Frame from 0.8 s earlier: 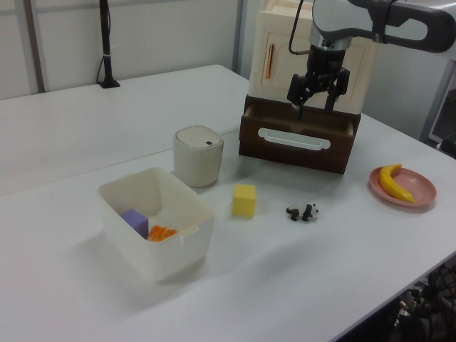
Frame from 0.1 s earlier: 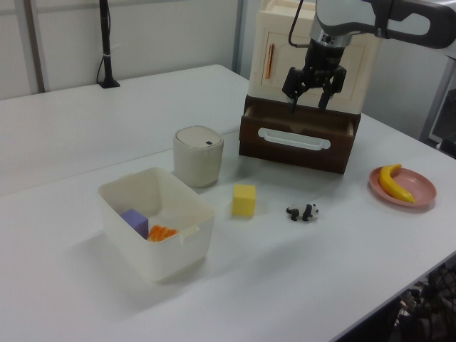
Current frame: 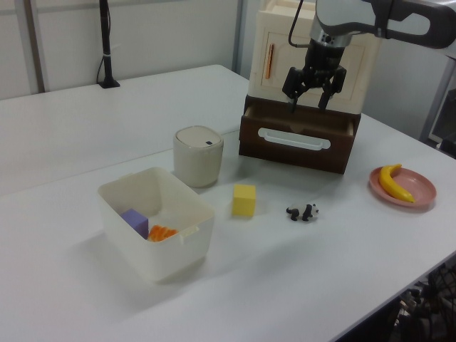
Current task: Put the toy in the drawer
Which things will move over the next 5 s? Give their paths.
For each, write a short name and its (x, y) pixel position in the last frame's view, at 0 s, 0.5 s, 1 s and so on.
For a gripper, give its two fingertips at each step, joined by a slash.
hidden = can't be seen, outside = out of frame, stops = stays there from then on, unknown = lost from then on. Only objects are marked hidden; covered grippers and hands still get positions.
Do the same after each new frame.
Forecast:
gripper: (320, 108)/(291, 111) (320, 108)/(291, 111) (320, 109)/(291, 111) (320, 109)/(291, 112) (320, 109)/(291, 112) (318, 109)/(292, 115) (318, 115)/(302, 126) (321, 127)/(318, 142) (307, 152)/(307, 170) (300, 183)/(301, 201) (302, 197)/(305, 215)

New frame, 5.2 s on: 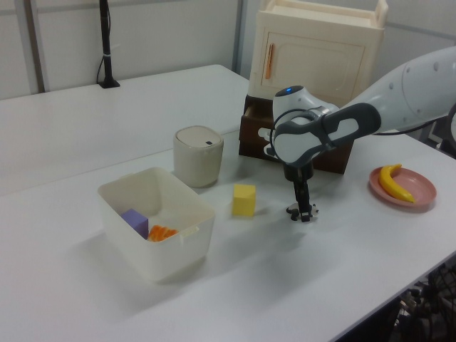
black and white toy panda: (303, 212) (301, 211) (294, 205) (279, 167) (284, 129) (287, 102) (291, 95) (293, 101) (290, 108) (284, 122) (283, 125)
gripper: (302, 202)/(305, 220) (300, 210)/(301, 218) (294, 207)/(294, 215) (270, 164)/(264, 171) (280, 123)/(270, 126) (287, 95)/(276, 97) (295, 90)/(283, 92) (295, 99)/(284, 102) (296, 98)/(282, 103) (301, 94)/(276, 103) (309, 106)/(281, 114)

